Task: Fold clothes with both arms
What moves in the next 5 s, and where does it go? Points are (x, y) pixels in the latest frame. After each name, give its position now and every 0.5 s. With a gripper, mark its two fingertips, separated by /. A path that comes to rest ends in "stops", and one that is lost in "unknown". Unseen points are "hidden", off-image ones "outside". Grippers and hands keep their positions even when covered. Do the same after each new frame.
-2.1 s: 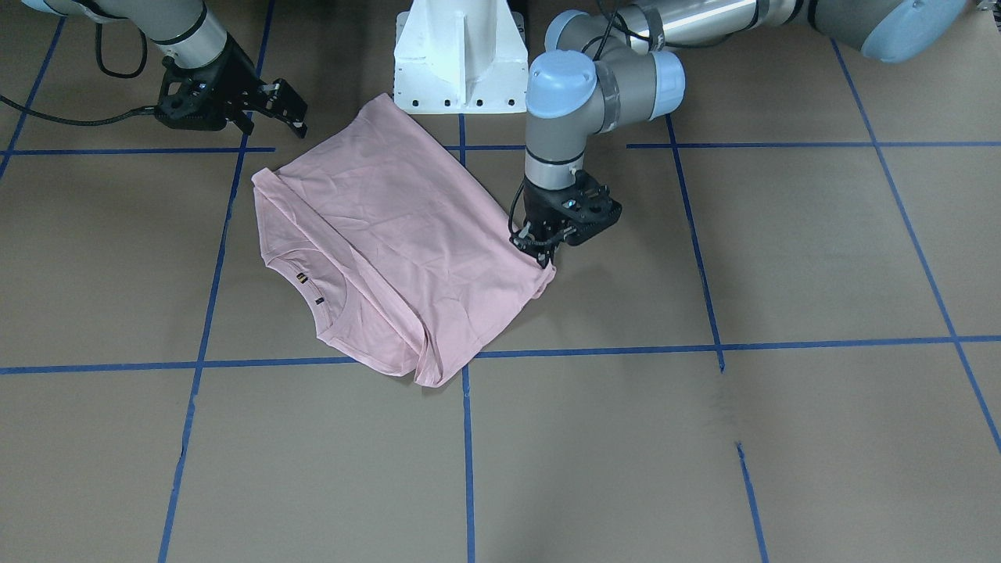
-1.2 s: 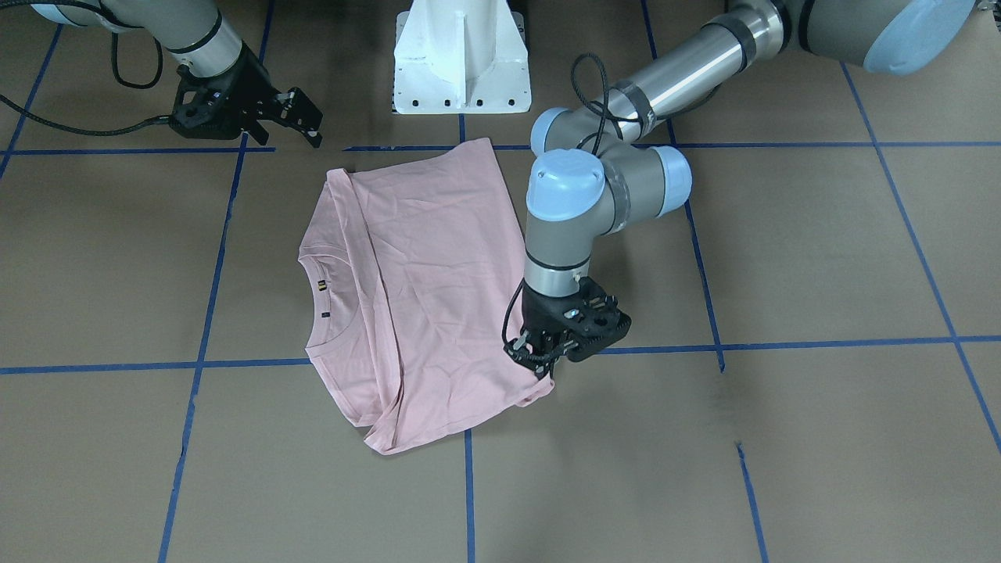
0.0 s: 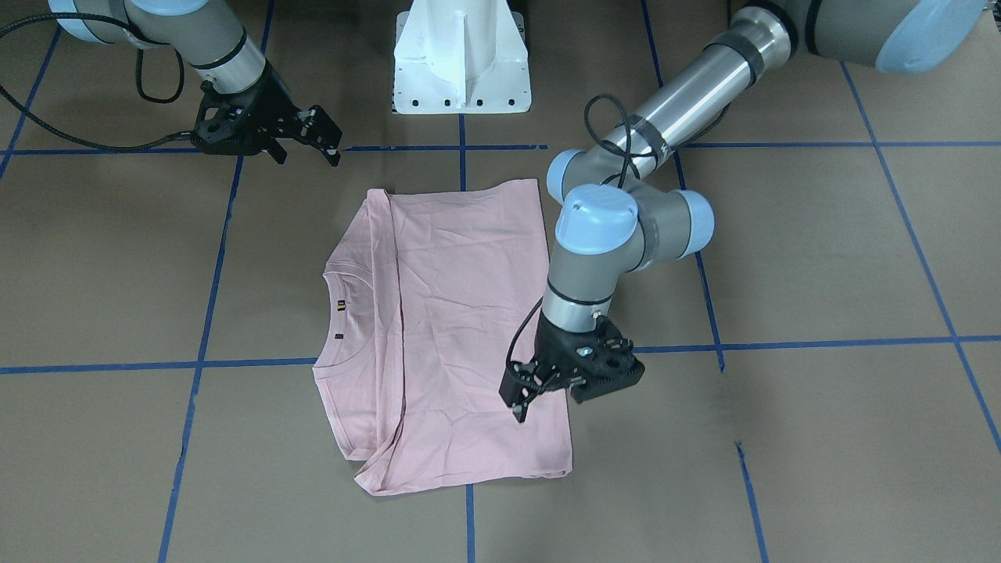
robot's left gripper: (571, 406)/(523, 422) (570, 276)/(527, 298) (545, 200)/(513, 225) (539, 176)/(508, 202) (540, 176)/(511, 201) (537, 179)/(515, 199) (524, 188)/(523, 189) (521, 175)/(521, 175) stops
robot's right gripper: (337, 165)/(288, 164) (338, 170)/(288, 169) (340, 170)/(289, 169) (340, 170)/(290, 169) (339, 170)/(289, 169) (339, 170)/(289, 169) (339, 170)/(288, 170) (352, 186)/(303, 182) (384, 208)/(339, 194) stops

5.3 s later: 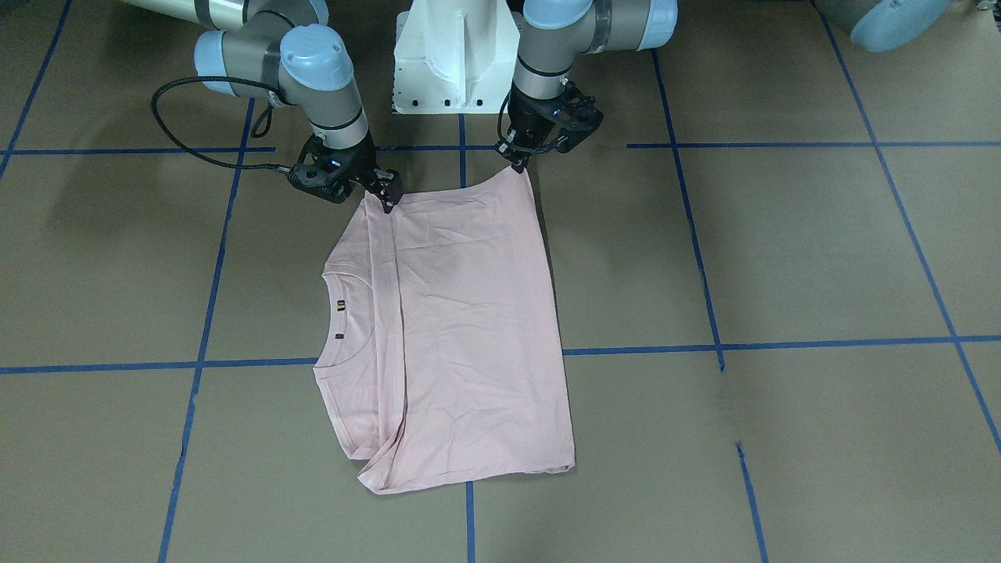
pink t-shirt: (452, 336) (452, 336) (452, 336) (452, 334) (452, 328) (452, 320) (455, 302) (462, 272) (463, 282) (461, 304) (456, 330)
robot's left gripper: (518, 171)/(518, 172) (517, 171)/(517, 171) (516, 171)/(516, 171) (517, 171)/(517, 171) (517, 171)/(517, 171) (526, 163)/(526, 163) (529, 123)/(528, 123) (532, 116)/(531, 116) (540, 173)/(539, 173) (545, 201)/(544, 202) (584, 307)/(570, 316)
robot's right gripper: (390, 213)/(351, 198) (391, 215)/(352, 201) (387, 218)/(348, 203) (377, 215)/(363, 210) (375, 212)/(371, 211) (384, 194)/(380, 193) (393, 159)/(389, 158) (392, 154)/(389, 154) (391, 196)/(387, 195) (395, 237)/(392, 236) (401, 348)/(397, 345)

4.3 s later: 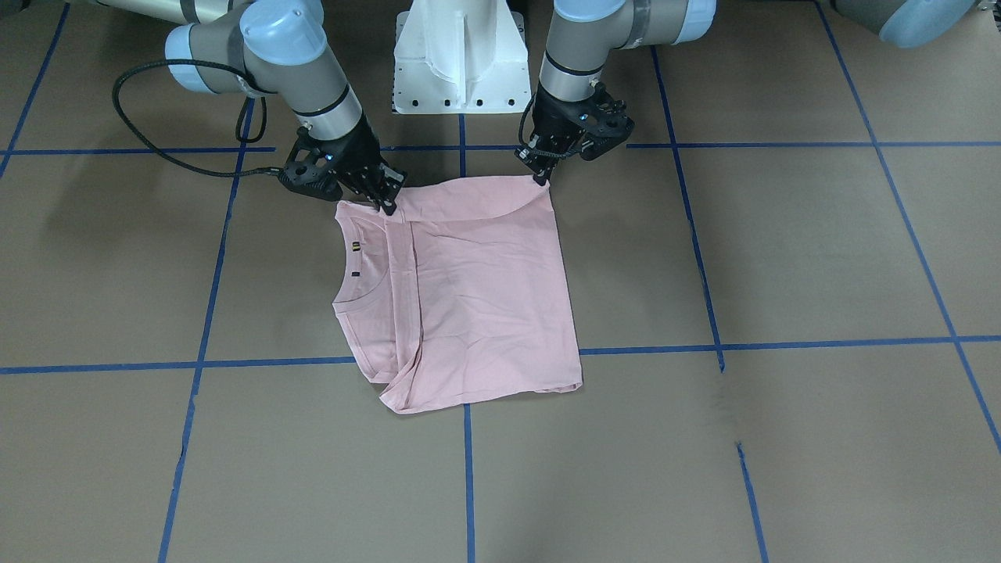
pink t-shirt: (463, 294) (458, 319) (455, 336) stops
robot's left gripper: (541, 185)/(540, 185) (560, 258)/(558, 259) (621, 348)/(590, 367) (637, 347)/(593, 373) (708, 356)/(660, 379) (939, 332)/(870, 342) outside outside outside outside outside
robot's right gripper: (394, 217)/(390, 216) (400, 293)/(397, 292) (395, 404)/(376, 393) (384, 440)/(336, 411) (264, 470)/(205, 443) outside outside outside outside outside outside

